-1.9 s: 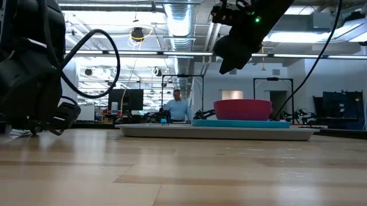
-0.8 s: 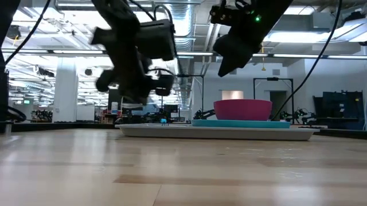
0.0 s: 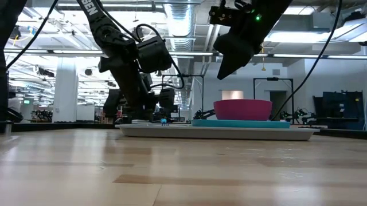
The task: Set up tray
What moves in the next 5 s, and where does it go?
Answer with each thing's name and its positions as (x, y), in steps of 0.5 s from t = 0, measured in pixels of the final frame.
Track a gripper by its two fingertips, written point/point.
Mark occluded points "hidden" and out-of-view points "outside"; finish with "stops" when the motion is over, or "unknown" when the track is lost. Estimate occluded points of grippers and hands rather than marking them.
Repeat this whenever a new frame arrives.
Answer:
robot's left gripper: (150, 122)/(151, 121) (149, 123)/(150, 123) (149, 131)/(153, 131) (152, 128)/(157, 128) (147, 109)/(151, 110) (121, 78)/(124, 82) (63, 63)/(63, 65) outside outside outside outside
robot's right gripper: (219, 78)/(223, 75) (219, 78)/(223, 75) (219, 78)/(223, 75) (219, 78)/(223, 75) (219, 78)/(223, 75) (219, 78)/(223, 75) (218, 77)/(222, 74) (218, 77)/(221, 74) (209, 74)/(212, 71) (209, 77)/(211, 74) (212, 74)/(213, 71)

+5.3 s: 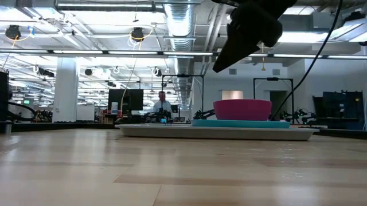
mint green plastic spoon: hidden hidden hidden (175, 105) (176, 109) (179, 120) (178, 125) stops
robot's left gripper: outside outside (45, 111)/(48, 111) (167, 98)/(168, 98) (179, 104)/(180, 104) (182, 118)/(184, 117) (179, 125)/(183, 124) (180, 104)/(183, 104) (167, 32)/(169, 33) outside (99, 33)/(100, 32)
robot's right gripper: (215, 70)/(216, 68) (215, 70)/(215, 67) (214, 70)/(215, 67) (216, 71)/(216, 68) (218, 73)/(218, 70) (216, 76)/(216, 73) (216, 76)/(216, 73) (219, 79)/(220, 75) (223, 83)/(224, 78) (263, 67)/(264, 61) (273, 32)/(273, 27)

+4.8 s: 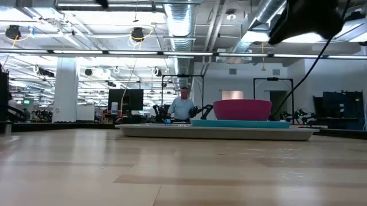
robot's left gripper: (109, 8)/(110, 8) (106, 56)/(106, 54) (108, 54)/(109, 52) (116, 48)/(117, 47) (95, 60)/(96, 59) (101, 71)/(101, 70) (100, 69)/(100, 68) (95, 41)/(95, 38) (93, 49)/(92, 47) stops
robot's right gripper: (269, 45)/(270, 39) outside outside outside/(307, 2) (313, 25)/(303, 33) (317, 18)/(306, 26) (311, 34)/(302, 41) (321, 17)/(309, 26) (324, 13)/(312, 25) stops

